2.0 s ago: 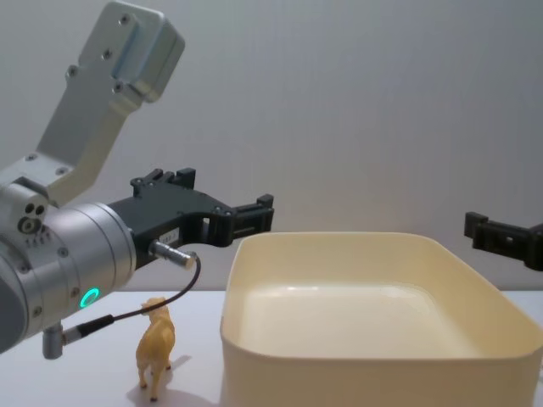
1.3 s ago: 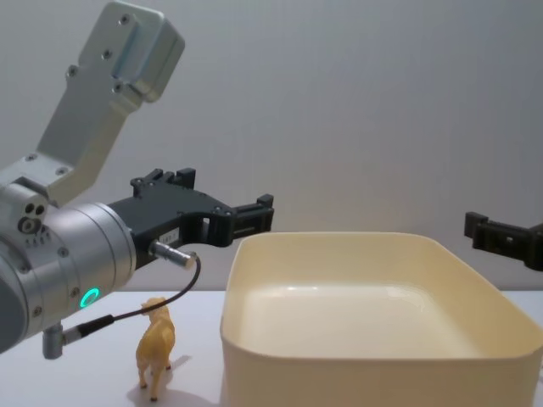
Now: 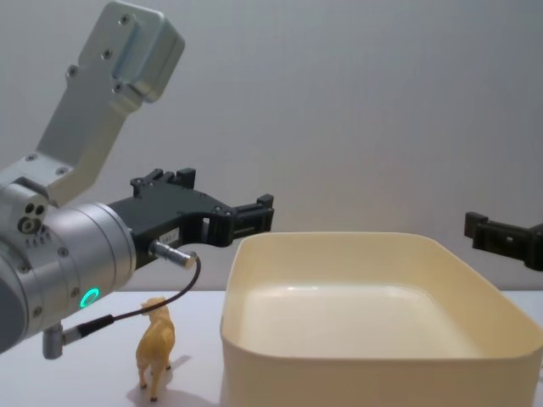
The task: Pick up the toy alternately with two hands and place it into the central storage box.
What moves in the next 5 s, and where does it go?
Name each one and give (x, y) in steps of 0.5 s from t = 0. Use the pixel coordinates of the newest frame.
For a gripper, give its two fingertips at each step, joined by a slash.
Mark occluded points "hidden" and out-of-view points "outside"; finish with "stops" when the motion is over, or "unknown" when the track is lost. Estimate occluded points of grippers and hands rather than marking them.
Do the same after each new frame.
orange toy tiger: hidden hidden hidden hidden hidden hidden hidden (541, 335) (541, 332) hidden (526, 234)
right gripper: (469, 224)/(541, 220) (490, 225)/(541, 223) (510, 225)/(541, 225) outside outside outside outside outside outside outside (513, 247)/(536, 241)

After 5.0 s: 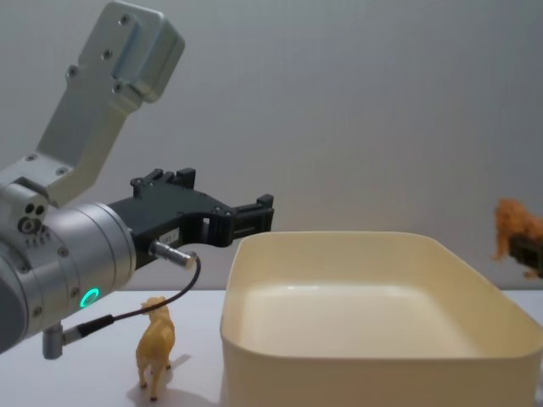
yellow toy cow: (156, 344) (156, 344) (156, 344) (156, 344) (156, 344) (156, 344) (156, 344) (156, 344) (157, 344) (150, 331) (137, 258)
orange toy tiger: (526, 234) (433, 226) (386, 329) (377, 350) stops
left gripper: (187, 177)/(266, 206) (187, 177)/(266, 206) (187, 177)/(266, 206) (164, 185)/(245, 212) (122, 228)/(206, 252) (113, 275)/(194, 300) (116, 307)/(195, 328) (126, 322)/(197, 337) (147, 330)/(194, 339) (146, 320)/(177, 325) (136, 251)/(162, 256)
right gripper: (513, 247)/(536, 241) (418, 214)/(446, 208) (364, 210)/(419, 201) (343, 208)/(406, 198) (339, 207)/(402, 197) stops

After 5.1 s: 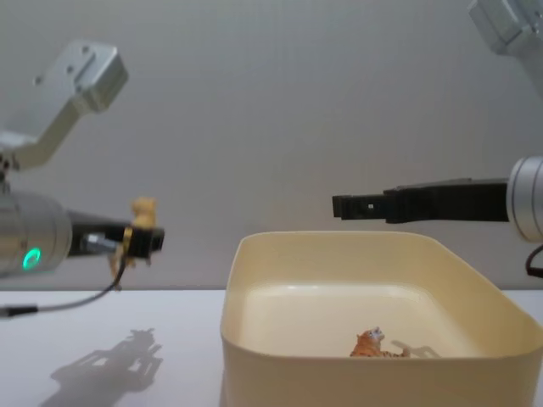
yellow toy cow: (134, 241) (180, 191) (233, 182) (314, 243) (397, 313) (413, 312) (426, 312) stops
left gripper: (133, 234)/(159, 239) (179, 185)/(203, 190) (232, 175)/(254, 179) (261, 194)/(293, 200) (260, 202)/(309, 211) (259, 204)/(314, 214) (259, 205)/(319, 217) stops
right gripper: (337, 207)/(400, 197) (337, 207)/(400, 197) (337, 207)/(400, 197) (337, 207)/(400, 197) (358, 203)/(422, 193) (410, 194)/(475, 183) (451, 187)/(518, 176) outside outside outside outside

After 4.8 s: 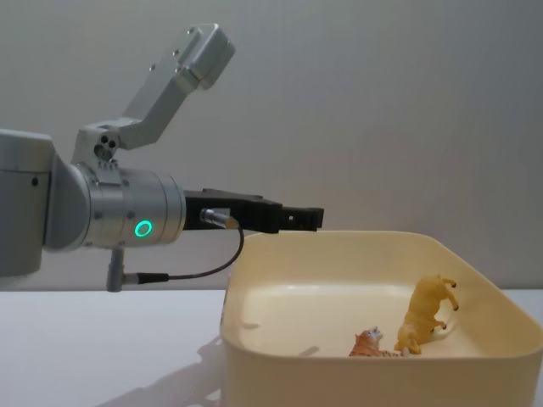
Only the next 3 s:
black toy panther: hidden hidden hidden hidden (525, 218) (435, 203) (373, 311)
right gripper: outside outside outside outside (518, 212)/(537, 207) (427, 199)/(445, 192) (363, 211)/(408, 195)

